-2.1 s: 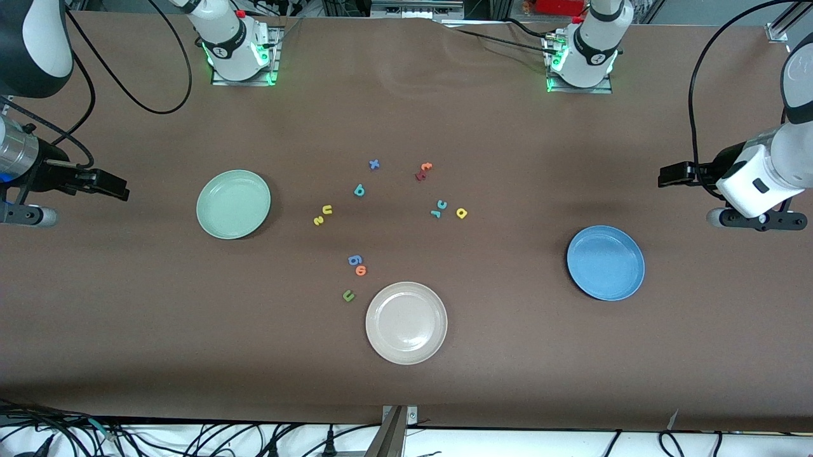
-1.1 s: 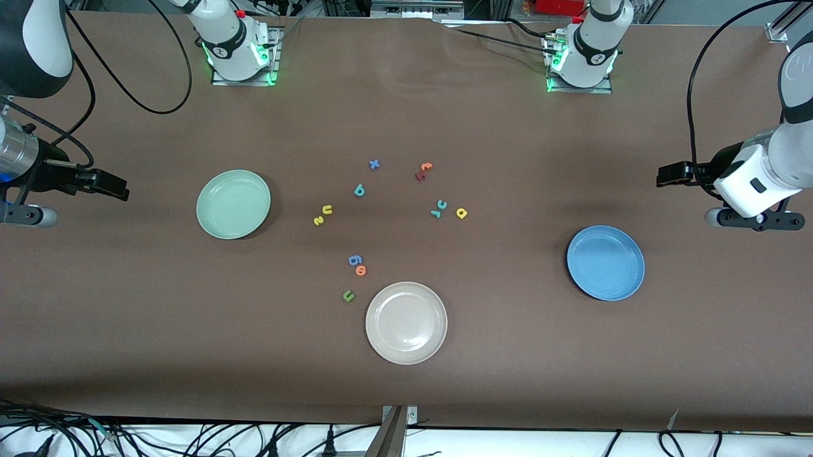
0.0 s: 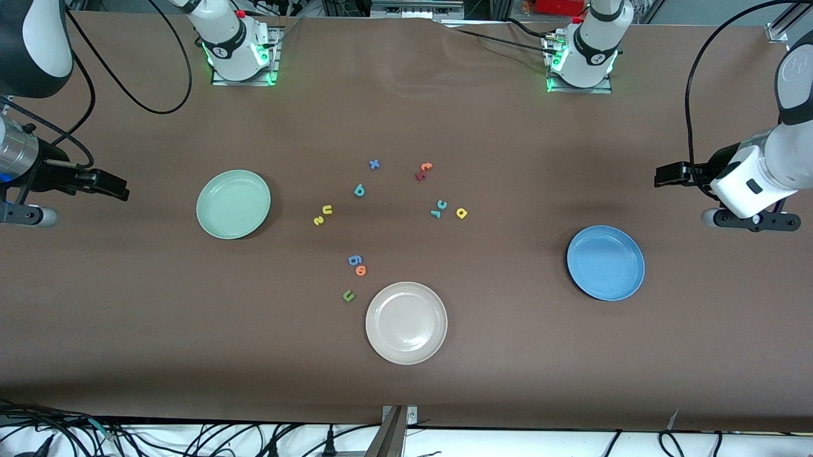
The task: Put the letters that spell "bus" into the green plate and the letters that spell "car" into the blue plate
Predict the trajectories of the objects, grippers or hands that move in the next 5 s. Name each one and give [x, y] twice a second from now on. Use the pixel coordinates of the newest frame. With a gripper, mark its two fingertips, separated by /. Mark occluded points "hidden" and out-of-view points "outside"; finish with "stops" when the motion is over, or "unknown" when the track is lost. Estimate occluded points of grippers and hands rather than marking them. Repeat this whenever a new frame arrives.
robot's left gripper: [657, 181]/[703, 185] [645, 190]/[690, 194] [649, 191]/[695, 195] [648, 193]/[693, 197] [645, 196]/[689, 199] [645, 196]/[689, 199] [645, 196]/[689, 199] [640, 196]/[684, 200] [591, 202]/[633, 210] [545, 195]/[588, 203] [503, 200]/[543, 211]
robot's right gripper: [80, 191]/[126, 196] [80, 191]/[126, 196] [80, 191]/[126, 196] [79, 191]/[126, 196] [77, 188]/[123, 194] [92, 185]/[136, 197] [195, 184]/[231, 207] [272, 213]/[294, 242] [315, 207]/[330, 236] [326, 199]/[339, 227] [319, 190]/[331, 215]

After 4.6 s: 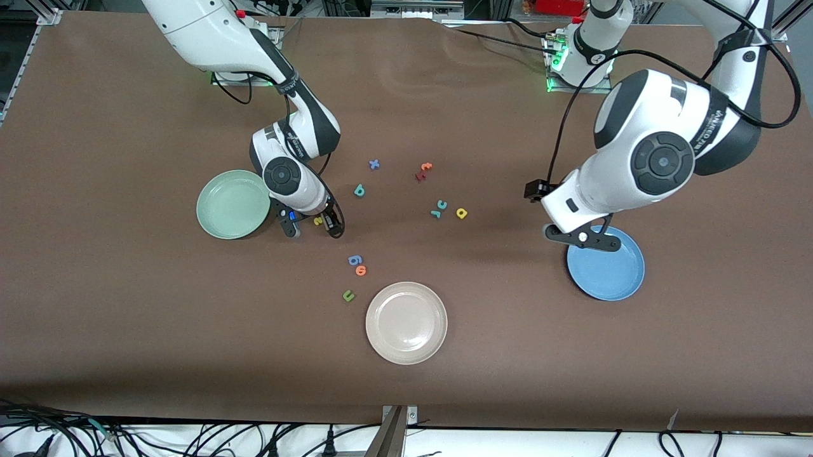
yellow letter u: hidden hidden hidden hidden hidden hidden hidden [302, 202] [255, 196] hidden hidden
robot's left gripper: [534, 197]/[576, 206] [491, 201]/[530, 212] [473, 208]/[508, 220] [458, 211]/[491, 222] [452, 211]/[483, 221] [447, 207]/[477, 218] [448, 207]/[473, 217] [449, 207]/[472, 216] [453, 209]/[470, 216] stops
robot's right gripper: [326, 198]/[338, 224] [318, 192]/[330, 217] [318, 193]/[328, 217] [320, 196]/[330, 220] [325, 202]/[331, 217] [326, 204]/[331, 216] [327, 206]/[330, 214] [308, 197]/[313, 205] [223, 195]/[230, 201] [214, 201]/[222, 206] [215, 199]/[226, 204]

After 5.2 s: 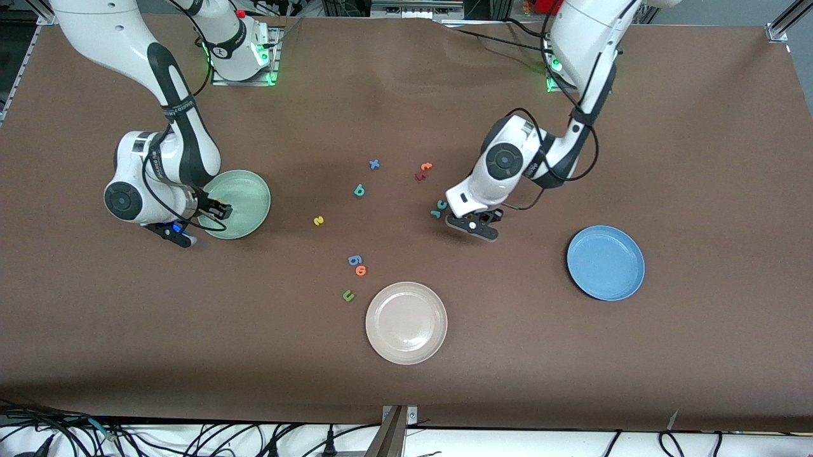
robot's left gripper: [465, 215]/[475, 219] [540, 231]/[550, 236] [591, 248]/[602, 253] [596, 258]/[615, 266] [568, 254]/[601, 265] [489, 231]/[522, 239] [438, 206]/[471, 209] [428, 214]/[460, 217] [422, 214]/[454, 217] [422, 214]/[453, 217] [420, 212]/[446, 215]
robot's right gripper: [209, 197]/[228, 207] [215, 193]/[244, 212] [273, 207]/[304, 220] [295, 216]/[326, 216] [308, 218]/[339, 210] [308, 223]/[337, 214] [315, 223]/[331, 218] [317, 224]/[327, 221] [301, 226]/[311, 224] [239, 210]/[250, 209] [229, 197]/[238, 198]

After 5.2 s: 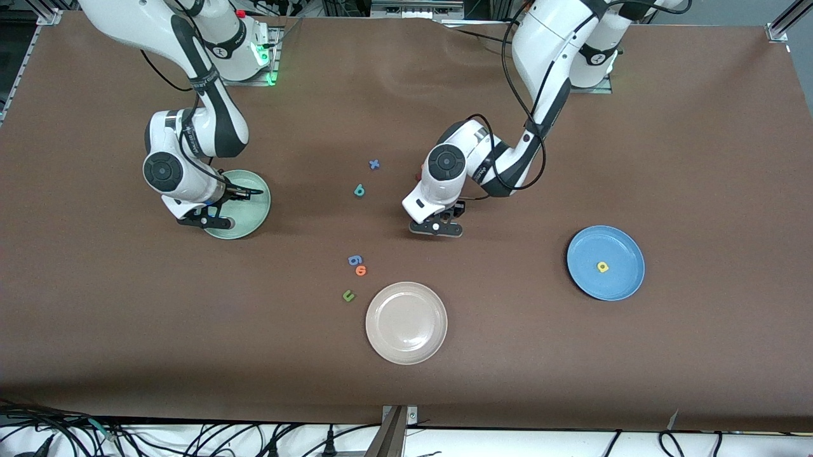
robot's left gripper: [421, 212]/[444, 215] [428, 215]/[438, 216] [429, 215]/[438, 216] [460, 232]/[470, 233] [522, 258]/[532, 261] [556, 260]/[567, 263] [597, 263]/[607, 268] [587, 256]/[611, 267] [519, 235]/[552, 246] [451, 201]/[483, 206] [437, 207]/[468, 210]
robot's right gripper: [232, 196]/[242, 197] [222, 198]/[249, 201] [258, 189]/[290, 201] [314, 182]/[339, 202] [351, 182]/[375, 199] [349, 185]/[372, 199] [356, 190]/[367, 196] [357, 191]/[365, 196] [313, 190]/[322, 195] [242, 192]/[252, 195] [223, 189]/[232, 191]

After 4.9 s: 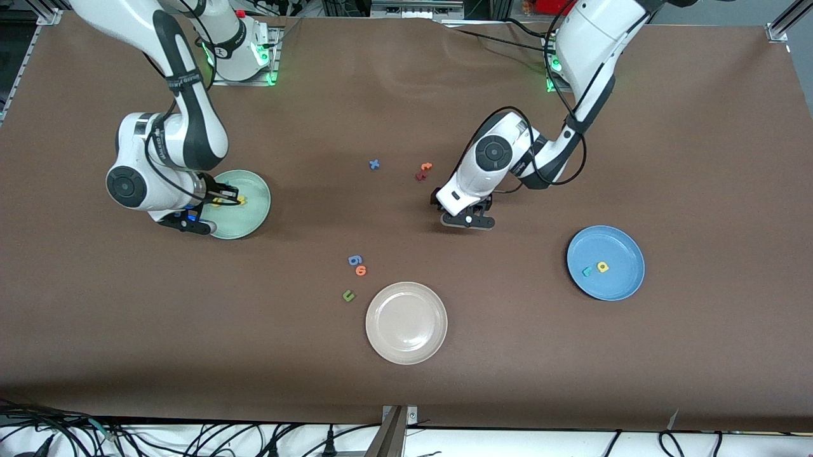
robot's left gripper: [439, 206]/[470, 209] [430, 204]/[460, 207] [434, 206]/[457, 208] [437, 206]/[451, 207] [437, 205]/[447, 206] [443, 207]/[452, 208] [505, 237]/[515, 240] [576, 256]/[586, 260] [586, 255]/[605, 262] [603, 250]/[639, 260] [616, 251]/[655, 260]
robot's right gripper: [225, 188]/[234, 190] [224, 195]/[236, 197] [197, 189]/[229, 196] [137, 174]/[173, 183] [93, 156]/[135, 166] [90, 161]/[133, 171] [84, 168]/[127, 176] stops

